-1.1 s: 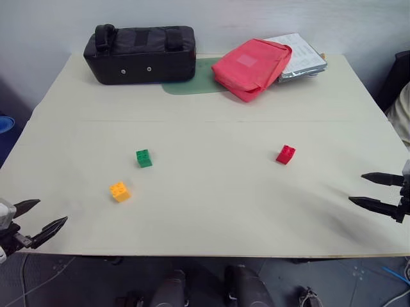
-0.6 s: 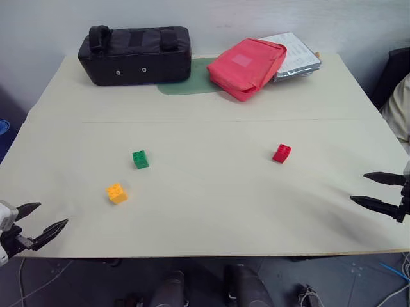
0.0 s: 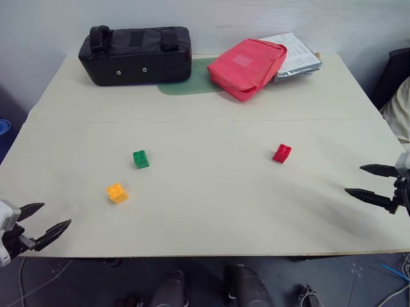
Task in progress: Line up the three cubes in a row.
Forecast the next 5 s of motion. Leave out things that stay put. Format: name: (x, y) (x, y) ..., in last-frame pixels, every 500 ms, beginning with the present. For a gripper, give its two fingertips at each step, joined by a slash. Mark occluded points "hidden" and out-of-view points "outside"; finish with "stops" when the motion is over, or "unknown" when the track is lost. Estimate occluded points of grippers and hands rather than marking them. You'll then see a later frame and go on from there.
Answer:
red toy brick: (282, 153) (284, 154) (284, 154) (279, 179) (274, 217) (271, 218) (271, 219) (272, 219) (270, 219) (274, 218) (274, 218)
green toy brick: (141, 159) (142, 159) (142, 159) hidden hidden hidden hidden (149, 156) (145, 158) (150, 155) (154, 155)
yellow toy brick: (117, 193) (118, 193) (118, 193) hidden hidden hidden hidden (125, 189) (121, 191) (126, 188) (126, 188)
left gripper: (45, 204)/(72, 220) (122, 170)/(135, 197) (163, 156)/(169, 189) (179, 167)/(178, 203) (195, 185)/(185, 226) (199, 186)/(188, 226) (152, 181)/(154, 215) (94, 170)/(112, 194) (124, 139)/(135, 164) (145, 143)/(151, 165) (151, 151)/(158, 164)
right gripper: (359, 168)/(344, 189) (309, 143)/(298, 162) (287, 143)/(278, 158) (280, 171)/(275, 186) (271, 208)/(271, 226) (264, 206)/(268, 232) (262, 182)/(266, 215) (263, 151)/(264, 186) (259, 151)/(259, 187) stops

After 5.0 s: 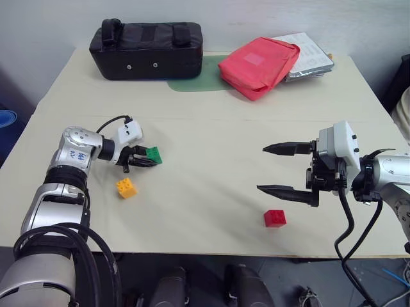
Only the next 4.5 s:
green toy brick: (154, 155) (186, 182) (201, 202) (208, 210) (206, 213) (204, 213) stops
yellow toy brick: (126, 188) (126, 189) hidden hidden hidden (128, 188) (126, 189) (126, 188) (128, 190) (135, 199)
left gripper: (151, 151)/(158, 164) (184, 173)/(188, 191) (201, 195)/(203, 212) (209, 201)/(209, 220) (206, 194)/(205, 224) (171, 175)/(175, 204) (105, 171)/(120, 196) (106, 177)/(121, 199) (124, 181)/(134, 197) (135, 191)/(138, 206)
right gripper: (262, 150)/(257, 187) (265, 184)/(267, 223) (270, 196)/(273, 236) (273, 203)/(277, 242) (273, 195)/(276, 234) (273, 183)/(275, 221) (264, 171)/(268, 207) (261, 168)/(264, 204) (262, 168)/(264, 204) (265, 177)/(268, 214)

